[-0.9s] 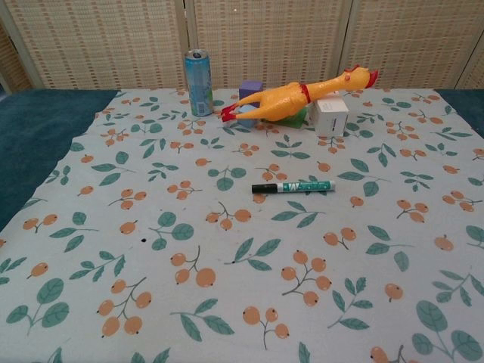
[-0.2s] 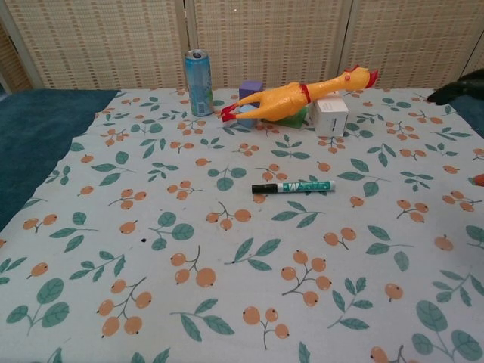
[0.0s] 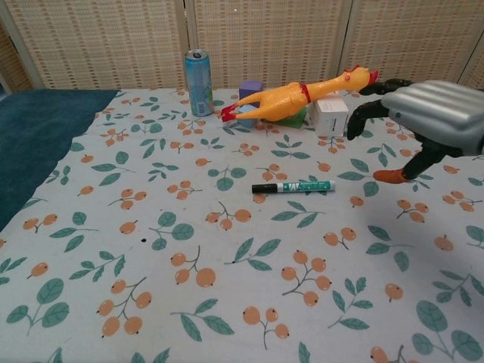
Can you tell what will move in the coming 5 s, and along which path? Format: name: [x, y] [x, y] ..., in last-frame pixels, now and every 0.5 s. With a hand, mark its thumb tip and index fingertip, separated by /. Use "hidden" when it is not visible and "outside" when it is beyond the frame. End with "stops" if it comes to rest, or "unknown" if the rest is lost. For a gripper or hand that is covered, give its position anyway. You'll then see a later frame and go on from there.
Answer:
green and white marker: [297, 187] [297, 187] [297, 187] [297, 188] [297, 191] [288, 186] [272, 155] [245, 131] [208, 124] [189, 126] [186, 131]
black marker cap: [265, 188] [265, 188] [265, 188] [265, 190] [265, 194] [255, 185] [240, 143] [215, 111] [178, 101] [160, 102] [158, 106]
left robot hand: outside outside outside outside outside outside outside [61, 130]/[91, 100] [134, 110]/[150, 87] [155, 114]/[169, 92] [164, 119]/[172, 102]
right robot hand: [375, 175]/[351, 138] [309, 179]/[298, 159] [310, 193]/[302, 175] [309, 195]/[303, 181] [309, 197]/[303, 184] [300, 194]/[296, 181] [285, 169]/[283, 153] [260, 151]/[259, 133] [222, 148]/[223, 130] [202, 150]/[204, 132] [198, 155]/[200, 136]

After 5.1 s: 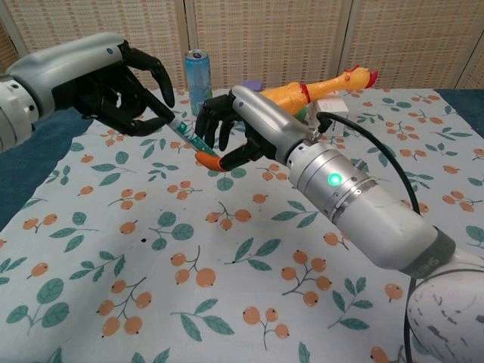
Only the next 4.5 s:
green and white marker: [185, 132] [182, 133] [181, 132] [183, 134] [184, 134] [186, 136] [220, 135] [271, 167] [284, 191] [289, 200]
black marker cap: [157, 107] [157, 107] [157, 106] [159, 108] [161, 104] [156, 92] [138, 120] [148, 173] [173, 188] [186, 195]
left robot hand: [165, 120]/[172, 104] [170, 120]/[175, 107] [172, 117]/[175, 110] [173, 120]/[175, 113] [176, 118]/[178, 111] [169, 106]/[172, 101] [151, 132]/[154, 126] [154, 184]/[159, 179] [159, 199]/[177, 166] [152, 191]/[179, 139]
right robot hand: [197, 156]/[199, 137] [192, 158]/[195, 139] [192, 157]/[194, 138] [194, 159]/[196, 140] [192, 160]/[195, 140] [194, 161]/[197, 141] [229, 154]/[228, 136] [280, 177]/[275, 163] [297, 193]/[273, 157] [318, 183]/[283, 130]

